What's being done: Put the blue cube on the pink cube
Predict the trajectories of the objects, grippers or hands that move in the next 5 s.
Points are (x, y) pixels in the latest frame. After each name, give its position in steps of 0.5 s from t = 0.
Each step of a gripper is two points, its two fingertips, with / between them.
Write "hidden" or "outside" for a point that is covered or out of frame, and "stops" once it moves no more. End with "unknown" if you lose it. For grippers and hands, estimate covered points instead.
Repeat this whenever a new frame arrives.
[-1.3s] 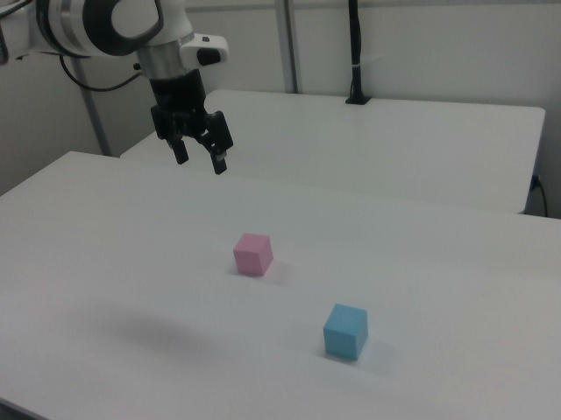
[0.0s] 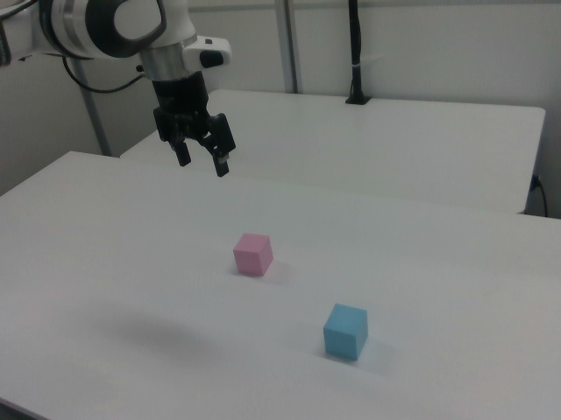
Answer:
blue cube: (345, 332) (345, 332) (345, 332) (345, 332) (346, 331) (347, 330) (346, 329) (338, 326) (330, 324) (313, 307) (285, 269)
gripper: (223, 174)/(188, 165) (259, 190)/(217, 183) (329, 250)/(280, 243) (373, 319)/(327, 307) (376, 331)/(334, 319) (367, 330)/(346, 324) (365, 329)/(347, 324) (369, 323)/(327, 308) (358, 322)/(320, 304) (341, 326)/(318, 313) (300, 243)/(278, 234)

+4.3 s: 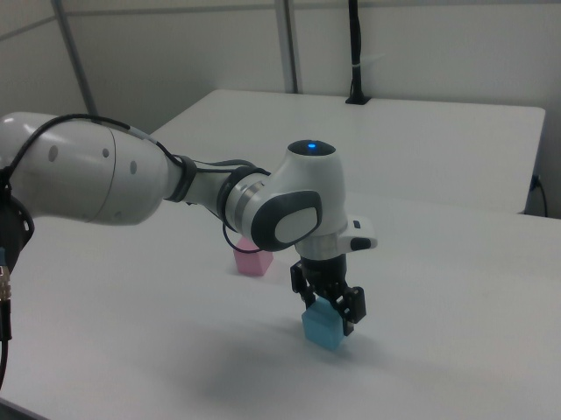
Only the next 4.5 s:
blue cube: (325, 323) (297, 285) (268, 248) (247, 220) (247, 225) (248, 230) stops
gripper: (351, 332)/(315, 313) (324, 285)/(301, 274) (270, 224)/(247, 217) (260, 223)/(237, 220) (258, 229)/(236, 226) (269, 227)/(235, 221) (266, 191)/(234, 180) (223, 154)/(195, 141) (206, 153)/(178, 139) (215, 154)/(181, 142)

